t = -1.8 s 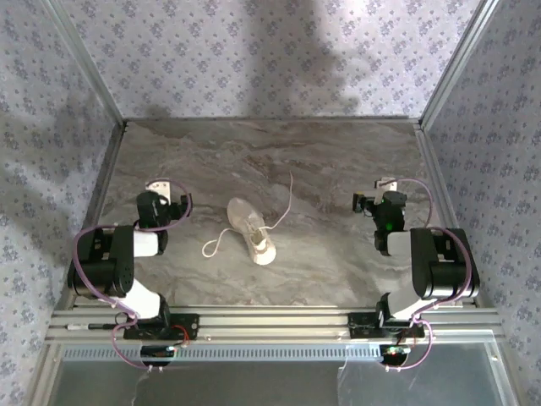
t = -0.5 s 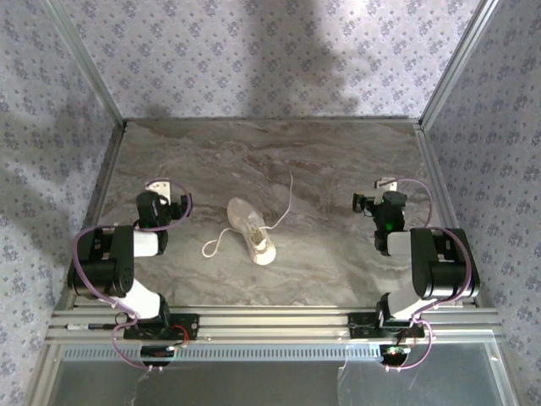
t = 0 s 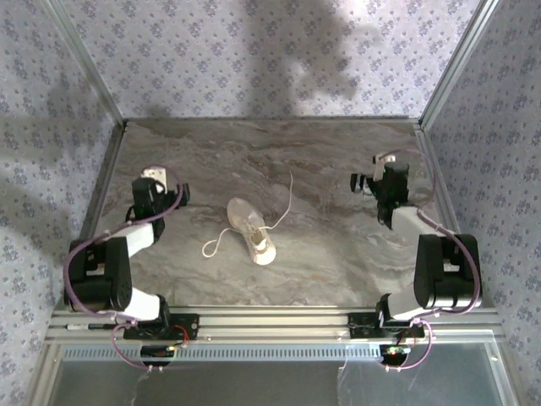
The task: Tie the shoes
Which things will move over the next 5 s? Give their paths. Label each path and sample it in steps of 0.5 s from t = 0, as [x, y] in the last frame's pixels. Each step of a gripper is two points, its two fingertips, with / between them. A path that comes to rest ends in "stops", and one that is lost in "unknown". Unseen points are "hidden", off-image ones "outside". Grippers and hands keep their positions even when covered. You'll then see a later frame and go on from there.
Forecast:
white shoelace: [250, 224] [250, 224] [250, 224] [250, 224] [250, 224] [251, 222] [248, 206] [250, 206] stops
robot's left gripper: [155, 188]/[182, 185] [214, 205]/[228, 203] [230, 215]/[245, 214] [202, 232]/[221, 231] [194, 255]/[212, 253] [204, 232]/[204, 232] [210, 192]/[210, 192] [237, 196]/[237, 196] [248, 193]/[248, 193] [253, 178]/[253, 178] [250, 174]/[256, 175]
robot's right gripper: [357, 176]/[384, 176] [293, 205]/[309, 201] [277, 227]/[287, 224] [288, 197]/[306, 197] [286, 198]/[301, 197] [296, 196]/[296, 196] [273, 167]/[273, 167] [252, 173]/[252, 173] [260, 201]/[260, 201] [257, 192]/[257, 192] [257, 194]/[257, 194]

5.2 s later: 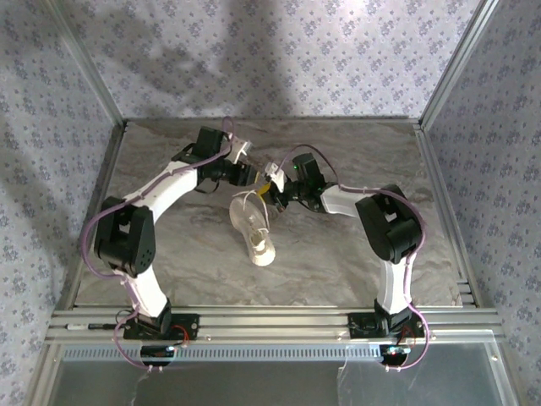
white shoelace: [252, 206] [252, 208] [249, 209] [244, 210] [242, 217] [243, 217] [243, 217] [243, 217] [243, 217] [242, 214] [241, 211]
robot's left gripper: [247, 173]/[256, 176] [245, 182]/[250, 198] [228, 171]/[237, 182] [214, 182]/[227, 188] [192, 188]/[207, 188] [216, 174]/[229, 176] [253, 184]/[262, 192] [229, 186]/[239, 191] [227, 182]/[238, 187] [221, 177]/[232, 183] [218, 166]/[229, 171]
robot's right gripper: [258, 194]/[258, 194] [258, 198]/[258, 198] [256, 192]/[256, 192] [243, 197]/[243, 197] [229, 218]/[230, 212] [261, 184]/[269, 182] [276, 207]/[286, 210] [262, 193]/[271, 196] [259, 200]/[264, 202] [260, 189]/[260, 189] [253, 170]/[253, 170]

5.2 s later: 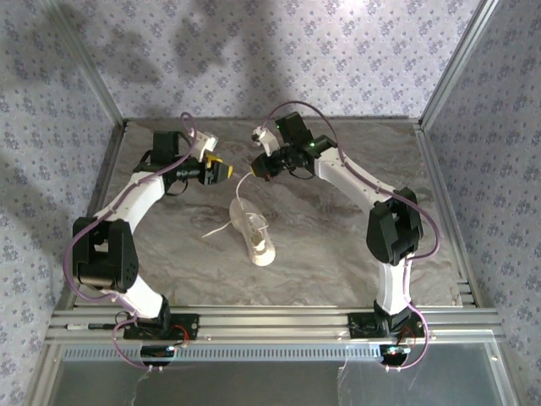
white shoelace: [241, 210] [241, 210] [241, 210] [244, 214] [246, 219] [249, 223] [249, 224] [249, 225] [249, 223] [248, 222] [250, 217]
robot's left gripper: [222, 163]/[231, 169] [233, 165]/[238, 176] [246, 173]/[247, 180] [248, 188]/[248, 189] [245, 206]/[245, 206] [248, 222]/[248, 222] [254, 226]/[254, 226] [257, 228]/[257, 228] [260, 218]/[259, 228] [228, 214]/[233, 226] [229, 226]/[230, 229]
robot's right gripper: [252, 170]/[252, 170] [251, 171]/[251, 171] [250, 172]/[250, 172] [269, 183]/[275, 180] [282, 232]/[285, 232] [276, 231]/[278, 231] [270, 234]/[276, 233] [267, 237]/[273, 236] [270, 234]/[270, 234] stops

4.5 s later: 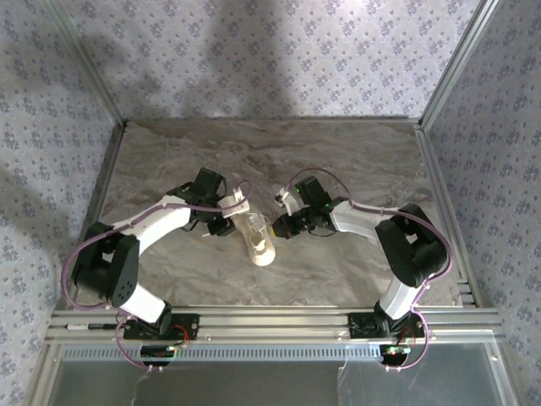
white shoelace: [248, 222] [250, 217] [252, 212] [254, 209] [257, 208] [262, 209] [263, 209] [255, 209] [254, 214] [253, 215] [258, 217]
robot's left gripper: [228, 215]/[233, 227] [229, 226]/[230, 229] [196, 196]/[196, 196] [183, 201]/[183, 201] [192, 209]/[192, 209] [302, 219]/[302, 219] [331, 236]/[331, 236] [309, 233]/[309, 233] [234, 217]/[234, 217] [178, 234]/[178, 234] [184, 232]/[184, 232]
robot's right gripper: [271, 232]/[271, 232] [273, 233]/[273, 233] [300, 219]/[300, 219] [334, 190]/[334, 190] [336, 175]/[336, 175] [262, 148]/[262, 148] [228, 152]/[228, 152] [224, 153]/[224, 153] [289, 164]/[289, 164] [340, 166]/[340, 166] [368, 174]/[368, 174]

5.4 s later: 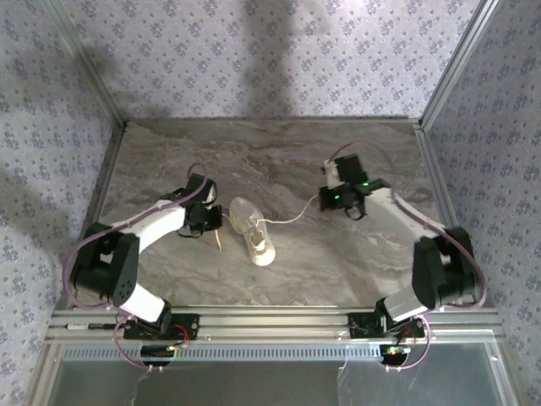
white shoelace: [258, 222] [258, 220] [256, 221] [254, 222] [254, 222] [254, 224] [255, 227] [257, 229] [258, 229] [256, 232] [255, 234]
robot's left gripper: [217, 224]/[217, 224] [219, 212]/[219, 212] [212, 219]/[212, 219] [206, 220]/[206, 220] [204, 219]/[204, 219] [202, 218]/[207, 218] [228, 227]/[235, 238] [241, 227]/[245, 239] [248, 229]/[248, 229] [231, 237]/[231, 237] [224, 251]/[224, 251]
robot's right gripper: [323, 198]/[323, 198] [318, 210]/[329, 207] [279, 218]/[283, 204] [258, 224]/[257, 209] [271, 227]/[271, 212] [259, 225]/[259, 225] [263, 225]/[263, 225] [263, 228]/[263, 228] [271, 230]/[271, 230] [272, 218]/[272, 218] [280, 218]/[280, 218]

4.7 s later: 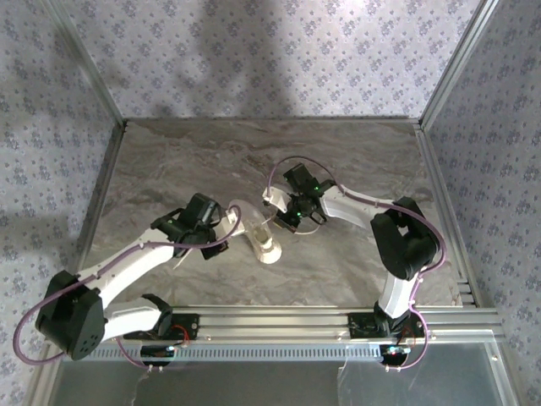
robot's left gripper: [224, 240]/[224, 240] [223, 253]/[223, 253] [219, 250]/[219, 250] [217, 250]/[217, 250] [219, 246]/[219, 246] [226, 245]/[226, 245] [244, 236]/[244, 236] [245, 234]/[245, 234] [244, 234]/[244, 234] [239, 231]/[239, 231] [223, 222]/[223, 222]
robot's right gripper: [277, 220]/[277, 220] [283, 221]/[283, 221] [286, 221]/[286, 221] [287, 222]/[287, 222] [287, 227]/[287, 226] [281, 235]/[287, 230] [272, 244]/[277, 240] [269, 244]/[274, 241] [277, 221]/[285, 209] [265, 227]/[268, 210] [275, 216]/[275, 216]

